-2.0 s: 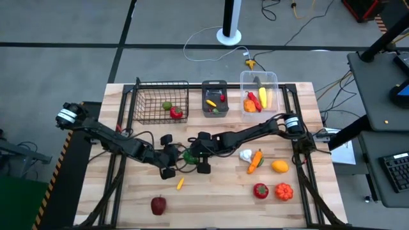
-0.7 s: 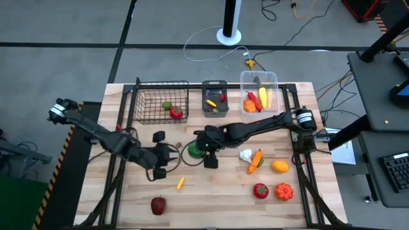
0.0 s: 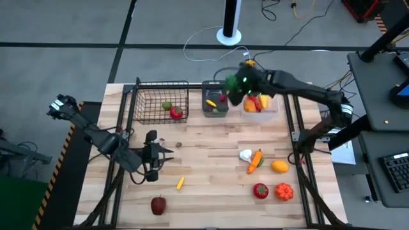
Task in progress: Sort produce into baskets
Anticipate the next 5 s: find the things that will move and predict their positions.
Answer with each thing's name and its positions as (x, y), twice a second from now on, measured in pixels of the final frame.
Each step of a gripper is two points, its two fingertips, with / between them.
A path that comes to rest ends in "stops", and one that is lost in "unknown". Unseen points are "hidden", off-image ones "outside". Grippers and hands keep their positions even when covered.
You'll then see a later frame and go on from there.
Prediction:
green bell pepper: (233, 84) (257, 82) (258, 86) (260, 91) (259, 93) stops
robot's left gripper: (174, 153)/(174, 158) (174, 153)/(174, 158) (174, 153)/(174, 158) (175, 154)/(175, 159) (175, 154)/(175, 159) (175, 154)/(175, 159) (175, 154)/(175, 159) (174, 156)/(174, 161) (171, 174)/(171, 177) (174, 177)/(175, 181) (178, 177)/(182, 186)
robot's right gripper: (233, 92)/(241, 85) (254, 93)/(264, 89) (260, 99)/(269, 95) (257, 100)/(265, 95) (254, 98)/(262, 94) (254, 99)/(263, 93) (253, 95)/(262, 89) (247, 91)/(257, 85) (239, 108)/(248, 100) (233, 120)/(241, 110) (233, 120)/(240, 109)

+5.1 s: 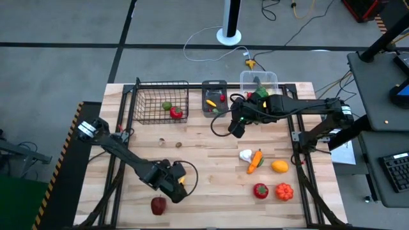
yellow baby corn: (180, 183) hidden hidden hidden (187, 162) (190, 158) (191, 158) (191, 157) hidden hidden hidden
robot's left gripper: (178, 178)/(182, 186) (178, 178)/(182, 186) (179, 179)/(180, 181) (181, 168)/(181, 169) (190, 163)/(190, 164) (195, 158)/(195, 158) (196, 158)/(196, 159) (196, 158)/(196, 159) (193, 152)/(195, 160) (180, 151)/(184, 160) (181, 151)/(184, 160)
robot's right gripper: (232, 120)/(240, 109) (232, 121)/(240, 110) (233, 121)/(240, 111) (226, 128)/(231, 117) (205, 157)/(204, 143) (199, 163)/(197, 149) (193, 162)/(192, 152) (192, 157)/(192, 157) (192, 155)/(192, 155) (204, 110)/(204, 110) (211, 92)/(211, 92)

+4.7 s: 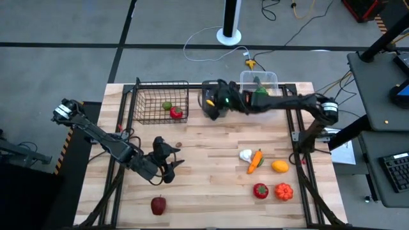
robot's left gripper: (181, 151)/(184, 160) (181, 151)/(184, 160) (181, 151)/(184, 160) (181, 151)/(184, 160) (181, 151)/(184, 161) (181, 151)/(184, 161) (174, 149)/(175, 160) (172, 141)/(175, 152) stops
robot's right gripper: (211, 97)/(211, 97) (211, 92)/(211, 91) (211, 92)/(212, 91) (210, 93)/(213, 90) (212, 126)/(212, 123) (235, 163)/(237, 159) (251, 166)/(254, 162) (246, 159)/(252, 150) (244, 160)/(253, 149) (242, 161)/(251, 150) (239, 162)/(247, 152)

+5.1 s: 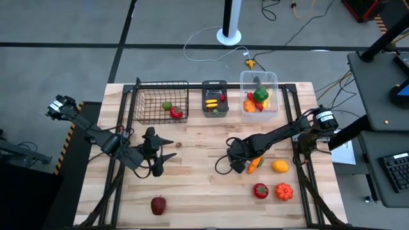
white garlic bulb: hidden hidden hidden (210, 135) hidden hidden hidden hidden (261, 116) (259, 117) hidden
robot's right gripper: (239, 162)/(247, 152) (239, 161)/(245, 153) (221, 159)/(227, 150) (207, 133)/(212, 123) (240, 93)/(248, 85) (254, 97)/(263, 89) (256, 100)/(264, 92) (257, 101)/(265, 93) (255, 101)/(265, 92) (248, 105)/(257, 97) (237, 147)/(244, 136)

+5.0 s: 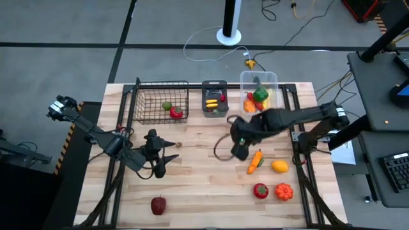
red tomato: (261, 190) (261, 190) (261, 190) (261, 190) (261, 190) (260, 191) (256, 191) (239, 186) (221, 176) (204, 166) (193, 159)
robot's left gripper: (176, 145)/(179, 155) (176, 144)/(179, 155) (176, 144)/(178, 155) (176, 144)/(178, 155) (176, 144)/(179, 155) (176, 144)/(179, 155) (176, 144)/(179, 155) (176, 144)/(179, 155) (177, 153)/(178, 164) (180, 166)/(177, 177) (179, 156)/(178, 165)
robot's right gripper: (237, 147)/(244, 136) (245, 169)/(253, 159) (257, 190)/(265, 176) (266, 199)/(272, 183) (262, 201)/(268, 186) (258, 198)/(264, 184) (256, 199)/(260, 187) (232, 190)/(235, 176) (207, 175)/(207, 160) (192, 171)/(192, 156) (190, 165)/(190, 151)

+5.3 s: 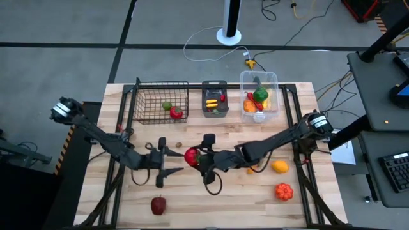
red tomato: (192, 157) (197, 149) (197, 152) (199, 151) (197, 141) (196, 140) (196, 140) (197, 139) (197, 140) (200, 142) (206, 146)
robot's left gripper: (184, 157)/(183, 168) (189, 148)/(192, 162) (189, 146)/(193, 161) (187, 147)/(191, 162) (182, 144)/(186, 153) (186, 140)/(191, 148) (189, 139)/(195, 147) (193, 138)/(199, 146) (195, 138)/(201, 147) (194, 137)/(200, 145) (191, 133)/(196, 142)
robot's right gripper: (190, 163)/(190, 148) (194, 156)/(195, 142) (194, 158)/(195, 144) (197, 157)/(196, 144) (194, 146)/(196, 134) stops

